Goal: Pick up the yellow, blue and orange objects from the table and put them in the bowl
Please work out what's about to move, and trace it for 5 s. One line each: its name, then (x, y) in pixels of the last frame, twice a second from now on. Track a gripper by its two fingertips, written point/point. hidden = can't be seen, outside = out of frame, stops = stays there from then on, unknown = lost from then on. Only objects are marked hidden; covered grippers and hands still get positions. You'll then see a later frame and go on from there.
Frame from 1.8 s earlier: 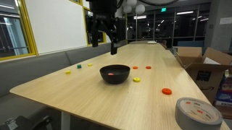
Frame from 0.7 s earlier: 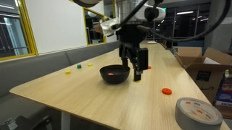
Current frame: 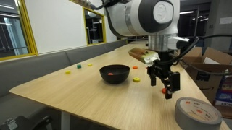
orange disc: (167, 91) (167, 91) (167, 91) (167, 91) (167, 91) (167, 91) (165, 88) (163, 85) (158, 81) (138, 70) (118, 58)
gripper: (168, 98)/(154, 87) (176, 98)/(162, 87) (176, 96)/(163, 85) (174, 97)/(161, 85) (171, 96)/(158, 85) (173, 96)/(158, 86) (172, 95)/(160, 87) (169, 93)/(162, 88) (163, 83)/(157, 80) (142, 61)/(137, 60) (121, 60)/(117, 59)

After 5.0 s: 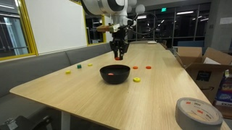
black bowl: (115, 74) (115, 74) (115, 74) (115, 74) (112, 73) (107, 71) (105, 70) stops
gripper: (121, 60)/(117, 59) (118, 65)/(113, 64) (117, 73)/(112, 72) (120, 75)/(109, 72) (115, 71)/(105, 69) (110, 70)/(99, 68) (110, 69)/(99, 67) (118, 59)/(107, 57) (128, 60)/(117, 58) (143, 74)/(131, 70) (146, 79)/(136, 73)

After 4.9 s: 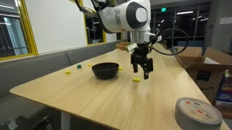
yellow disc: (137, 80) (137, 80) (137, 80) (136, 80) (136, 80) (134, 78) (132, 75) (127, 65) (118, 58) (112, 60) hidden
gripper: (146, 79)/(136, 73) (145, 79)/(136, 74) (142, 80)/(133, 75) (139, 80)/(130, 75) (138, 81)/(130, 75) (136, 80)/(132, 77) (135, 79)/(131, 77) (131, 66)/(127, 65) (120, 58)/(116, 57) (115, 62)/(111, 61) (117, 67)/(111, 66)

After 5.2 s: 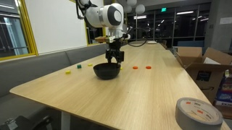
black bowl: (107, 71) (112, 72) stops
gripper: (118, 68)/(110, 66) (121, 71)/(112, 69) (124, 66)/(114, 66) (124, 47)/(114, 50) (127, 51)/(117, 53) (131, 59)/(120, 60) (127, 61)/(117, 61) (122, 66)/(112, 65) (120, 66)/(109, 66) (121, 66)/(110, 68) (119, 67)/(109, 69)

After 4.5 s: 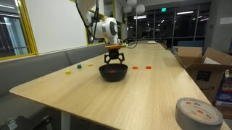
blue disc: hidden hidden hidden hidden hidden hidden hidden (112, 62) (111, 60) (113, 63) (113, 68)
gripper: (121, 66)/(110, 68) (119, 67)/(109, 69) (118, 67)/(109, 70) (119, 67)/(109, 70) (118, 66)/(109, 69) (117, 67)/(110, 70) (116, 68)/(111, 69) (115, 64)/(111, 65) (114, 60)/(109, 60) (116, 63)/(110, 64) (120, 63)/(108, 64)

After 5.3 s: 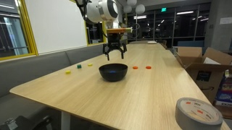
gripper: (122, 59)/(109, 61) (123, 57)/(110, 59) (124, 62)/(112, 63) (127, 65)/(116, 65) (128, 67)/(117, 67) (127, 67)/(116, 67) (127, 68)/(116, 68) (127, 69)/(115, 68) (126, 69)/(115, 69) (126, 68)/(115, 68) (123, 69)/(117, 69)

